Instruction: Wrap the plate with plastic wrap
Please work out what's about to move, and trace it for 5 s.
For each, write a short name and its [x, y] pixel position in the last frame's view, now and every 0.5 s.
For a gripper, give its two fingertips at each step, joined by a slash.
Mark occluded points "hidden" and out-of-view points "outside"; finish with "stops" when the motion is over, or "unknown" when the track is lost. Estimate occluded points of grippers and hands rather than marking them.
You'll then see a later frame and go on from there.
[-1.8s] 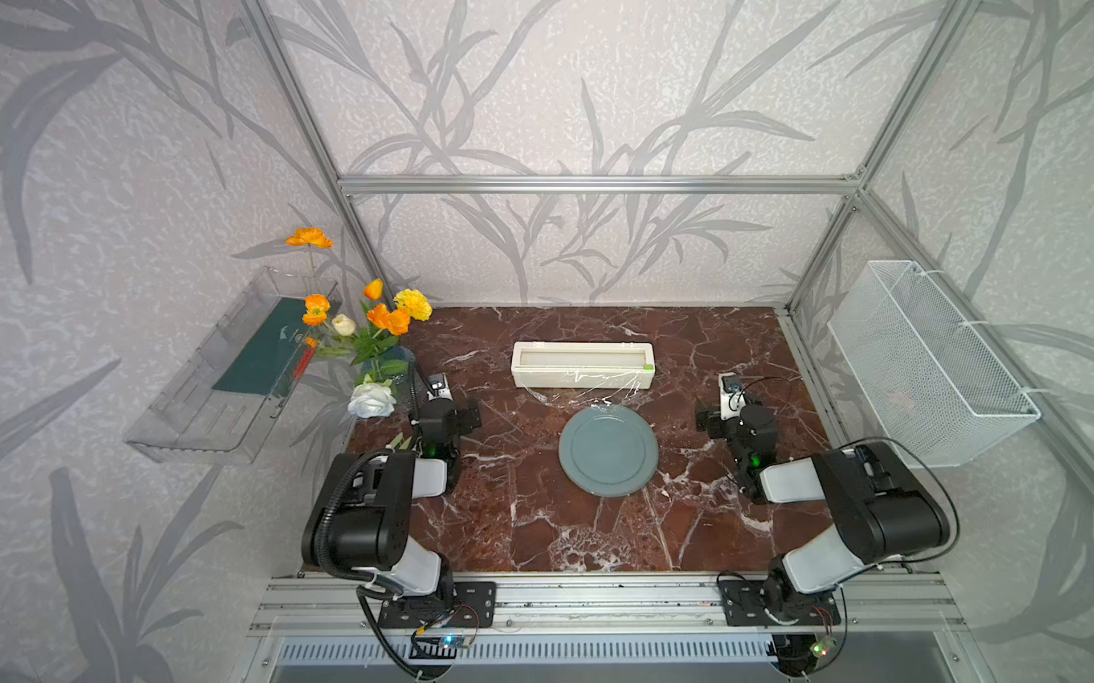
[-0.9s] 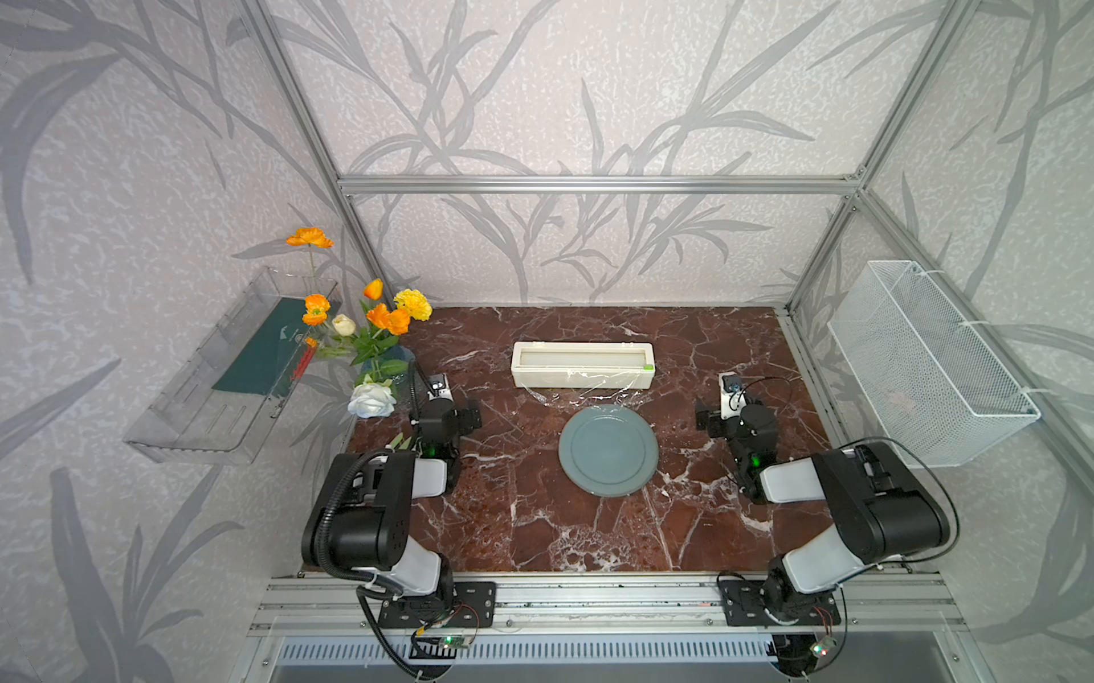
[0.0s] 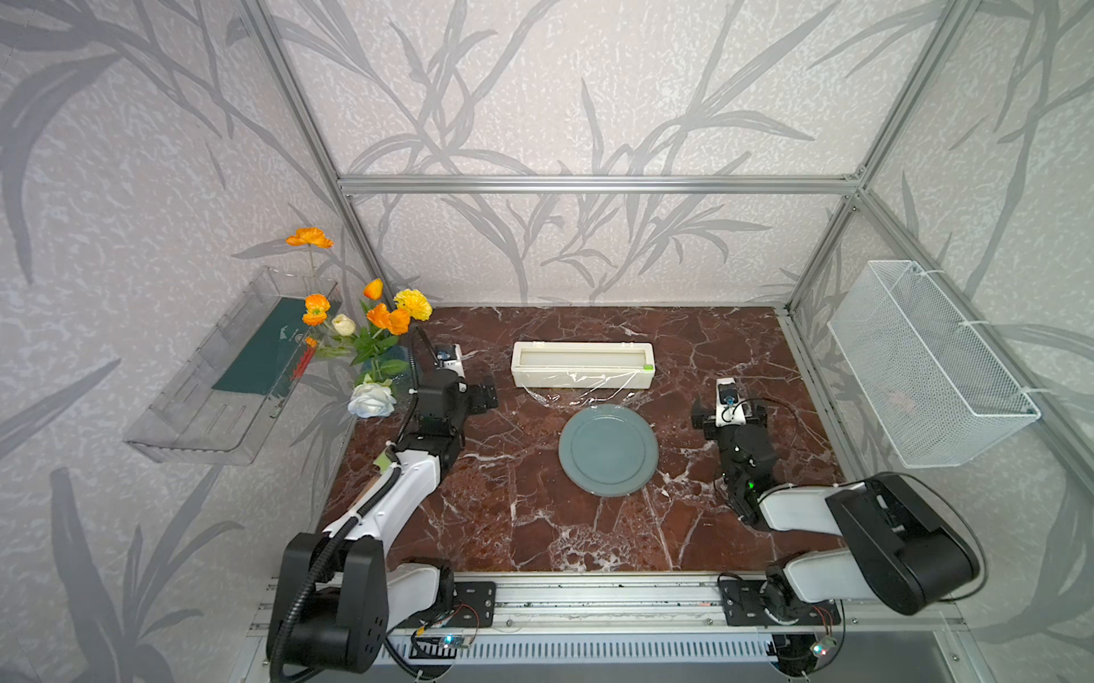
grey-green round plate: [609, 449] [609, 449] [609, 449] [585, 445] [577, 444] stops
robot's left gripper: [451, 381]/[493, 376] [470, 411]/[510, 400] [443, 447]/[477, 424] [452, 441]/[484, 418] [461, 440]/[491, 419] [491, 424]/[512, 410] [498, 425]/[520, 413] [500, 426]/[521, 413] [496, 426]/[520, 412] [509, 406]/[528, 392] [522, 399]/[538, 385]
robot's right gripper: [701, 392]/[747, 388] [687, 379]/[734, 380] [643, 459]/[677, 466] [604, 447]/[632, 455] [607, 445]/[636, 451] [626, 418]/[650, 429] [613, 403]/[634, 416] [614, 392]/[628, 403] [621, 393]/[622, 394] [612, 385]/[612, 385] [610, 370]/[610, 371]

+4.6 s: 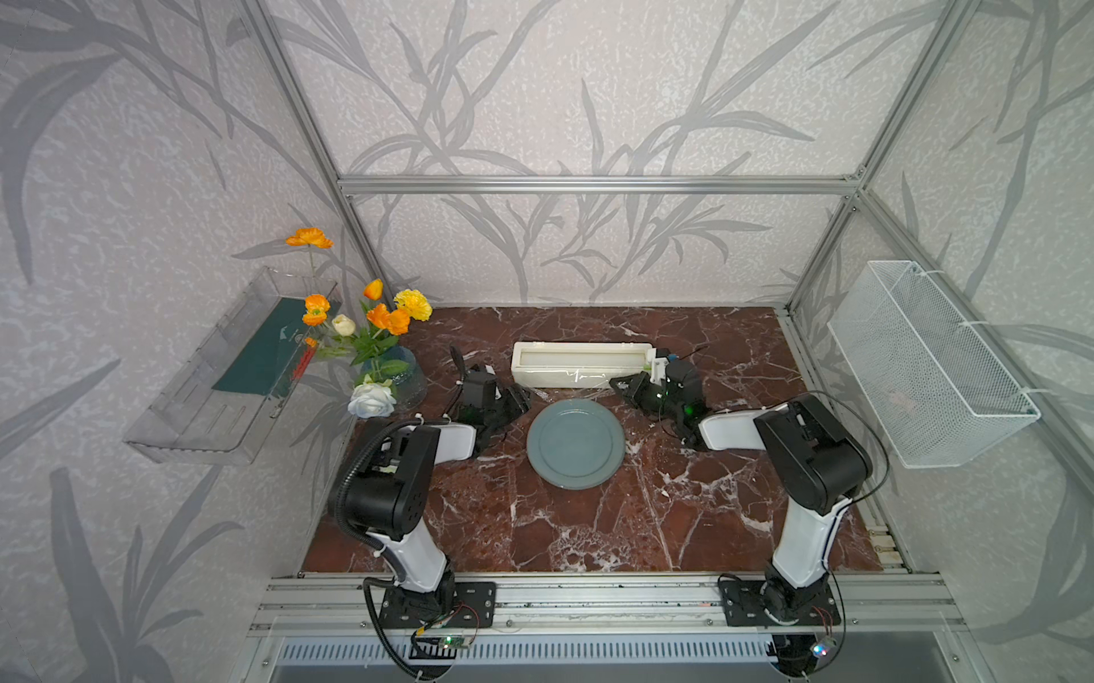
clear plastic wrap sheet: [579, 384] [578, 382] [577, 380] [576, 379] [576, 377] [576, 364] [576, 350] [576, 340] [575, 361] [574, 382] [571, 364]
robot's left gripper: [511, 406]/[530, 393] [525, 399]/[540, 384] [533, 395]/[541, 384] [534, 394]/[540, 384] [537, 388]/[537, 388] [529, 344]/[529, 344] [526, 328]/[526, 328] [519, 323]/[519, 323] [509, 350]/[510, 350] [518, 386]/[518, 386] [526, 369]/[526, 369]
robot's right gripper: [610, 381]/[610, 382] [610, 369]/[610, 370] [610, 369]/[611, 370] [610, 370]/[610, 370] [610, 373]/[611, 374] [619, 367]/[620, 368] [617, 335]/[618, 336] [621, 326]/[622, 327] [612, 361]/[613, 362] [610, 396]/[610, 396] [609, 367]/[609, 368]

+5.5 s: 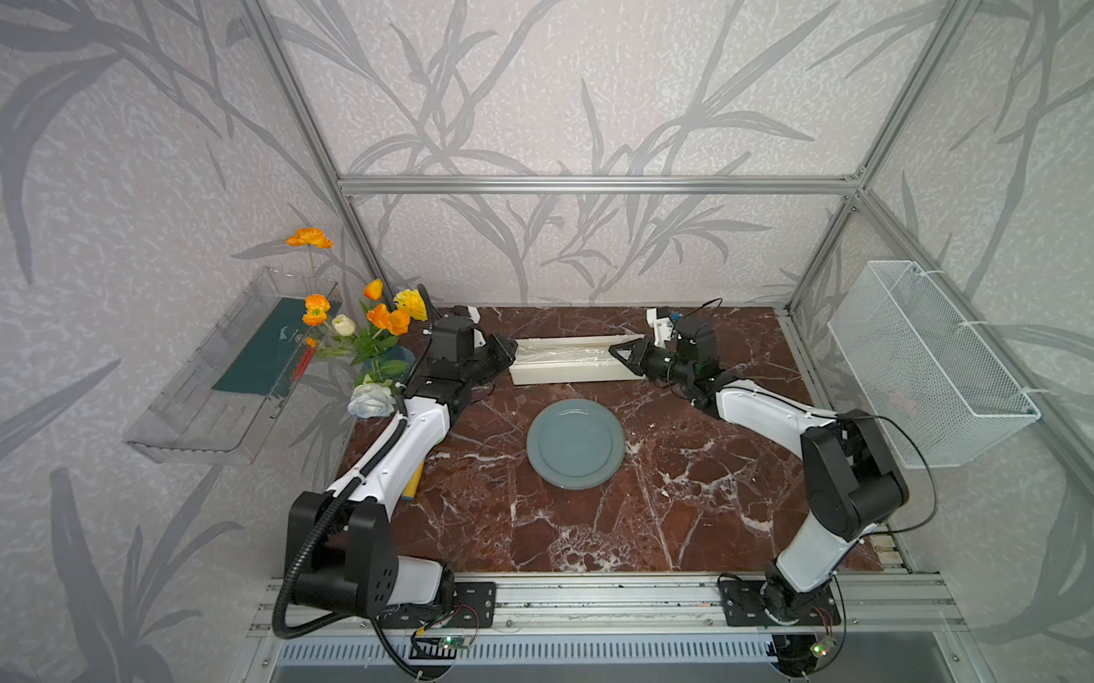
cream plastic wrap dispenser box: [578, 359] [578, 360] [579, 365] [574, 373] [572, 380] [571, 385] stops
clear plastic wrap sheet: [569, 355] [571, 357] [571, 388] [567, 409] [567, 429] [568, 440] [568, 445] [566, 405] [566, 375] stops
robot's left gripper: [515, 344]/[515, 343] [512, 349]/[512, 348] [510, 390]/[510, 390] [507, 428]/[507, 427] [508, 462]/[508, 462] [509, 475]/[509, 474] [508, 485]/[509, 484] [502, 410]/[502, 410] [500, 355]/[500, 355] [498, 348]/[498, 348] [496, 347]/[496, 347]
robot's right gripper: [610, 349]/[611, 349] [620, 353]/[621, 354] [619, 410]/[619, 410] [615, 443]/[616, 444] [619, 468]/[619, 468] [619, 481]/[620, 481] [618, 491]/[619, 491] [617, 414]/[618, 414] [620, 370]/[621, 370] stops

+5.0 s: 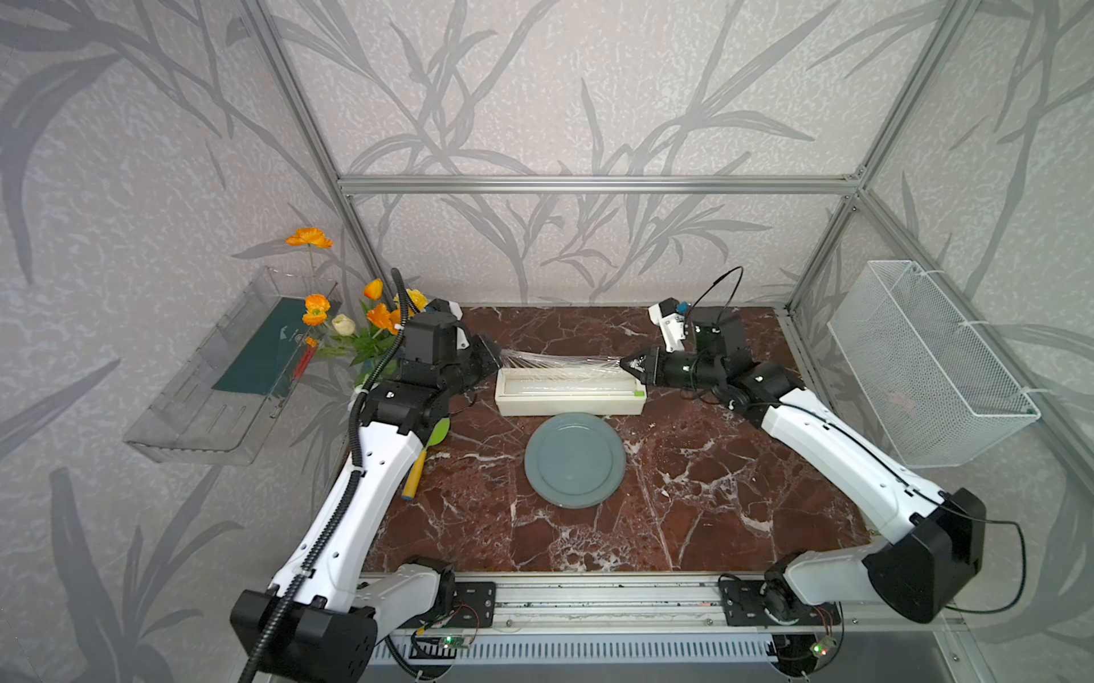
clear plastic wrap sheet: [566, 367] [566, 379] [568, 428] [570, 447] [571, 452] [571, 454] stops
robot's left gripper: [496, 347]/[496, 347] [491, 358]/[492, 358] [489, 449]/[503, 439] [508, 487]/[524, 474] [513, 496]/[524, 485] [513, 491]/[521, 481] [517, 484]/[525, 476] [519, 480]/[520, 480] [514, 487]/[515, 487] [518, 493]/[519, 493] [518, 498]/[535, 487]
robot's right gripper: [622, 362]/[622, 362] [624, 380]/[625, 380] [629, 474]/[629, 474] [625, 499]/[626, 499] [622, 501]/[623, 501] [621, 502]/[622, 502] [620, 502]/[620, 502] [619, 503]/[619, 503] [627, 506]/[628, 506] [623, 506]/[624, 506] [632, 512]/[643, 511]

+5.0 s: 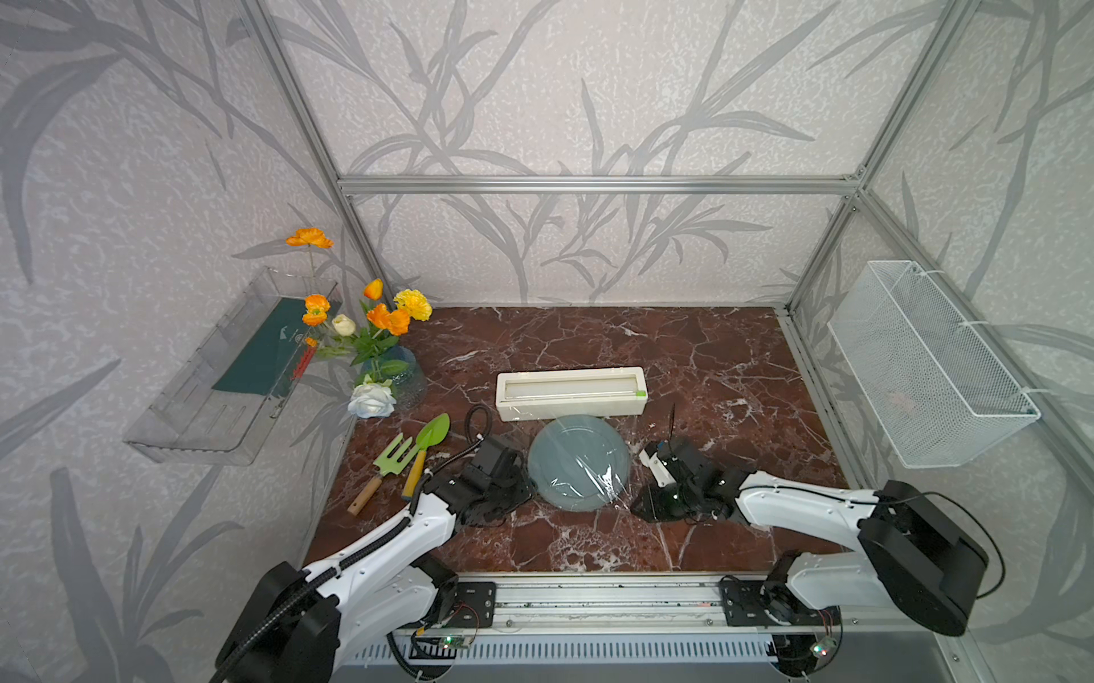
robot's left gripper: [518, 498]/[535, 487] [527, 497]/[544, 485] [534, 485]/[539, 482] [531, 483]/[534, 481] [519, 493]/[520, 493] [523, 494]/[523, 494] [514, 489]/[519, 487] [517, 465]/[534, 456] stops
robot's right gripper: [632, 512]/[643, 511] [619, 508]/[635, 508] [607, 500]/[619, 501] [614, 506]/[616, 506] [622, 507]/[623, 507] [621, 507]/[624, 507] [615, 494]/[626, 495] [624, 490]/[639, 491] [616, 491]/[623, 491] [619, 499]/[629, 499] [614, 477]/[628, 475]

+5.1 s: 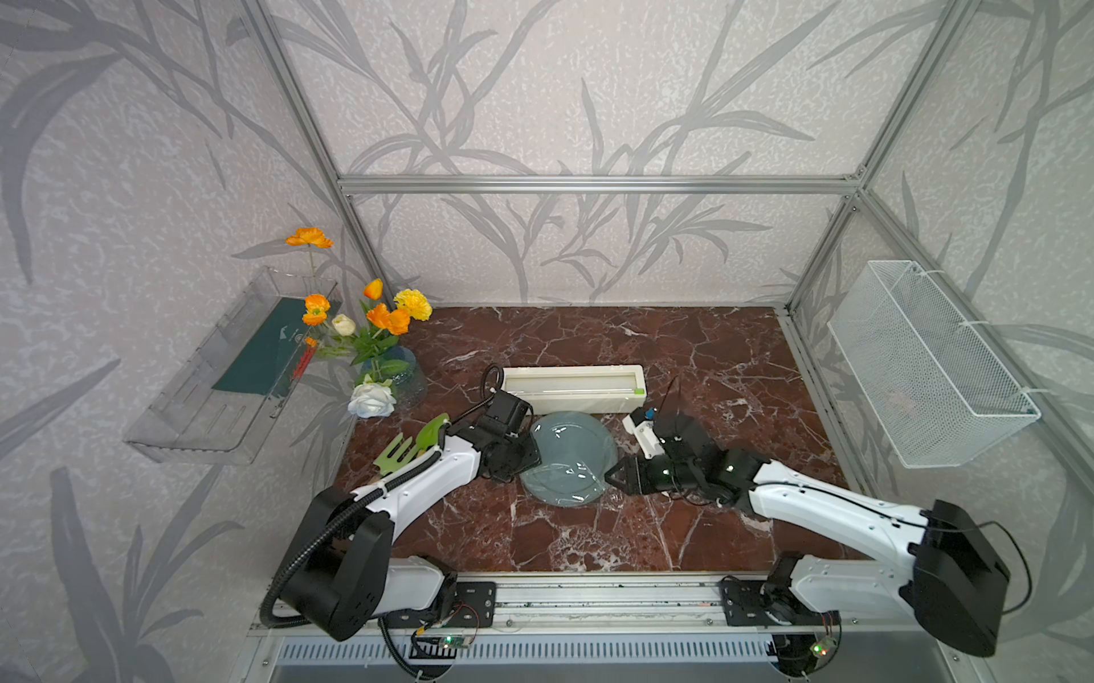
robot's right gripper: [606, 478]/[620, 477] [600, 493]/[616, 494] [588, 481]/[603, 485] [587, 463]/[595, 470] [593, 458]/[595, 460] [597, 457]/[604, 464] [604, 466]/[618, 469] [581, 490]/[599, 478] [580, 489]/[596, 473] [578, 486]/[587, 475] [584, 481]/[585, 480]

